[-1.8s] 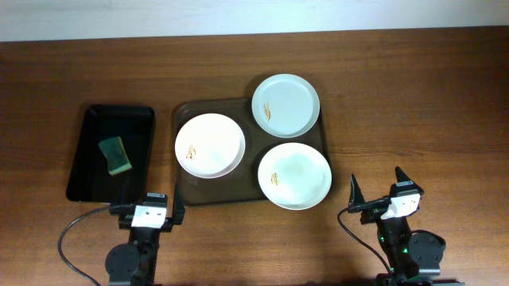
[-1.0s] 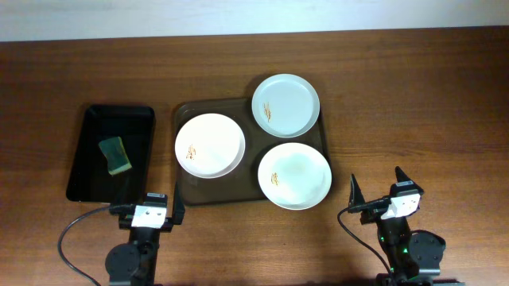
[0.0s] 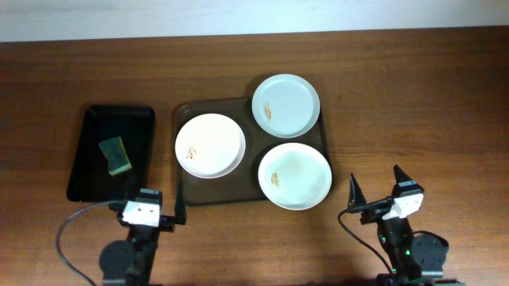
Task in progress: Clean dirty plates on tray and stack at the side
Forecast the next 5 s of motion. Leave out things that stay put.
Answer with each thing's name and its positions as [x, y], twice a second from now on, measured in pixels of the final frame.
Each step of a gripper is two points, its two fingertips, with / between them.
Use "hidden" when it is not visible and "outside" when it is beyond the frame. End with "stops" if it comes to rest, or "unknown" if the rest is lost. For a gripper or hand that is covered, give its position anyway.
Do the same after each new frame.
green and yellow sponge: [115, 156] [115, 156] [115, 156] [115, 156] [115, 156] [116, 156] [111, 150] [110, 146] [111, 145] [113, 143] [122, 138]
robot's left gripper: [135, 176]/[179, 181] [150, 125]/[190, 130] [115, 134]/[155, 119] [99, 142]/[139, 122] [107, 147]/[139, 131] [107, 156]/[123, 147] [124, 160]/[124, 160] [111, 139]/[111, 139] [112, 138]/[112, 138] [113, 137]/[113, 137] [101, 138]/[101, 138]
robot's right gripper: [352, 175]/[393, 167] [370, 108]/[416, 104] [345, 101]/[381, 101] [331, 96]/[372, 94] [329, 105]/[369, 104] [321, 109]/[360, 108] [321, 105]/[358, 104] [247, 111]/[268, 108] [241, 140]/[251, 139] [243, 142]/[243, 142] [243, 142]/[243, 142]

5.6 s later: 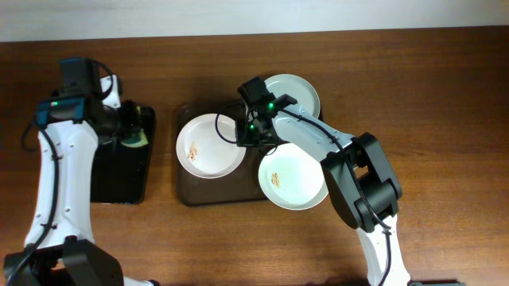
green and yellow sponge: [134, 131] [178, 126] [203, 131] [195, 148] [198, 137] [208, 149] [195, 158] [180, 125] [170, 112] stops
pale pink plate: [211, 145] [211, 145] [211, 145] [211, 144] [212, 139] [211, 146] [212, 148] [222, 144] [234, 122] [250, 105] [279, 110]
robot's left gripper: [134, 126]/[134, 126] [180, 122]/[180, 122] [206, 126]/[206, 126] [195, 150]/[195, 150] [200, 131]/[200, 131] [212, 146]/[212, 146] [201, 157]/[201, 157] [184, 116]/[184, 116] [170, 111]/[170, 111] stops
robot's right gripper: [243, 142]/[243, 142] [243, 142]/[243, 142] [243, 142]/[243, 142] [243, 142]/[243, 142] [243, 142]/[244, 142] [243, 143]/[243, 143] [243, 144]/[243, 144] [244, 145]/[244, 145] [266, 119]/[266, 119] [266, 106]/[266, 106] [334, 94]/[335, 94]

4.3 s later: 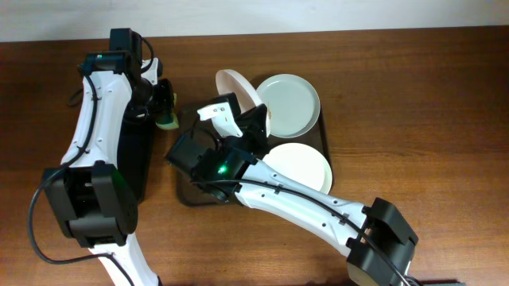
green and yellow sponge: [167, 112] [167, 111] [167, 111] [167, 110] [174, 110] [180, 110] [184, 110] [184, 110] [184, 111] [184, 111] [184, 116]
pale pink plate: [243, 104] [264, 107] [321, 118] [379, 129] stops
pale green plate: [294, 176] [294, 176] [294, 176] [294, 176] [288, 179] [283, 183] [254, 177] [224, 168] [223, 166] [222, 160] [225, 157]
robot's left gripper: [169, 110]/[169, 110] [169, 110]/[169, 110] [169, 109]/[169, 109] [169, 109]/[169, 109] [179, 107]/[179, 107] [186, 107]/[186, 107] [186, 107]/[186, 107] [186, 108]/[186, 108] [186, 108]/[186, 108] [186, 110]/[186, 110] [186, 114]/[186, 114]
robot's right gripper: [264, 107]/[264, 107] [284, 107]/[285, 107] [413, 120]/[413, 121] [403, 131]/[419, 143] [333, 163]/[350, 168] [321, 180]/[326, 181] [274, 167]/[275, 167] [253, 156]/[265, 157] [255, 164]/[255, 164] [257, 163]/[258, 163] [259, 162]/[259, 162]

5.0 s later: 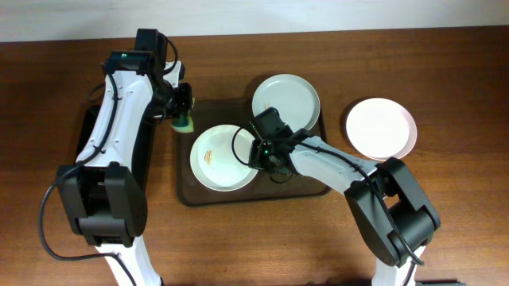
green and yellow sponge: [183, 115] [194, 128] [204, 140] [215, 147] [216, 138] [198, 122] [187, 114] stops
pale green plate: [225, 157] [226, 155] [227, 153] [227, 153] [226, 155] [250, 147] [267, 127] [326, 123] [384, 125] stops
robot's left gripper: [186, 114]/[186, 114] [201, 128]/[201, 128] [231, 150]/[231, 150] [213, 161]/[213, 161] [211, 163]/[211, 163] [189, 113]/[189, 113] stops
robot's right gripper: [259, 162]/[259, 162] [260, 156]/[261, 156] [263, 156]/[263, 156] [260, 157]/[260, 157] [260, 157]/[260, 157] [279, 150]/[280, 150] [290, 125]/[290, 125] [363, 111]/[363, 111] [410, 134]/[424, 144] [313, 103]/[326, 107] [309, 143]/[309, 143]

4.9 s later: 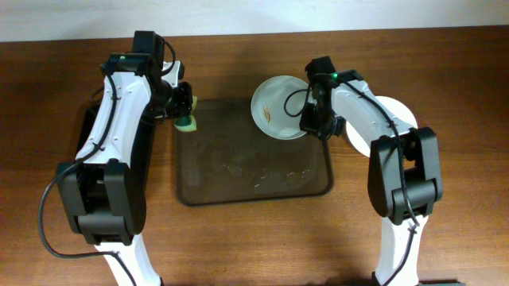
green and yellow sponge: [187, 114] [187, 114] [187, 114] [187, 114] [187, 114] [194, 120] [202, 126] [216, 133] [208, 145] [211, 144] [220, 149]
pale blue plate: [285, 107] [286, 117] [288, 126] [289, 135] [289, 135] [263, 133] [236, 130] [229, 132] stops
robot's left gripper: [189, 113]/[189, 113] [189, 112]/[189, 112] [189, 113]/[189, 113] [189, 113]/[189, 113] [189, 112]/[189, 112] [189, 111]/[189, 111] [197, 117]/[197, 117] [217, 118]/[217, 118] [224, 134]/[224, 134] [221, 136]/[221, 136] [222, 147]/[222, 147]
robot's right gripper: [314, 135]/[314, 135] [302, 100]/[321, 100] [306, 121]/[318, 119] [285, 143]/[301, 138] [308, 118]/[325, 114] [294, 138]/[294, 138] [262, 132]/[263, 132] [262, 133]/[262, 133] [260, 134]/[260, 134] stops

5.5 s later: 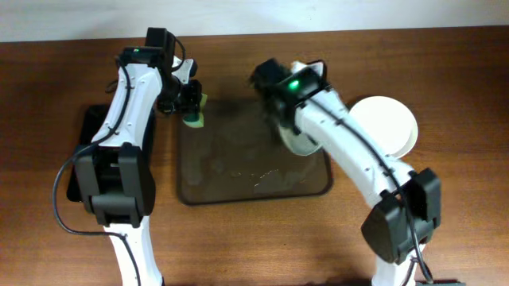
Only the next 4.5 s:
green and yellow sponge: [195, 111] [195, 112] [186, 111] [166, 118] [129, 149] stops
pale blue plate: [298, 123] [287, 124] [332, 126] [381, 127] stops
robot's left gripper: [198, 109]/[198, 109] [199, 110]/[199, 110] [198, 110]/[198, 110] [137, 102]/[137, 102] [91, 162]/[127, 146] [92, 162]/[127, 145] [92, 162]/[128, 146] [92, 162]/[128, 146] [68, 103]/[122, 89] [113, 173]/[161, 171]
robot's right gripper: [331, 110]/[331, 110] [327, 114]/[327, 114] [421, 109]/[421, 109] [390, 99]/[428, 117] [354, 103]/[394, 114] [374, 115]/[424, 114] [354, 171]/[399, 161] [349, 177]/[391, 168] stops

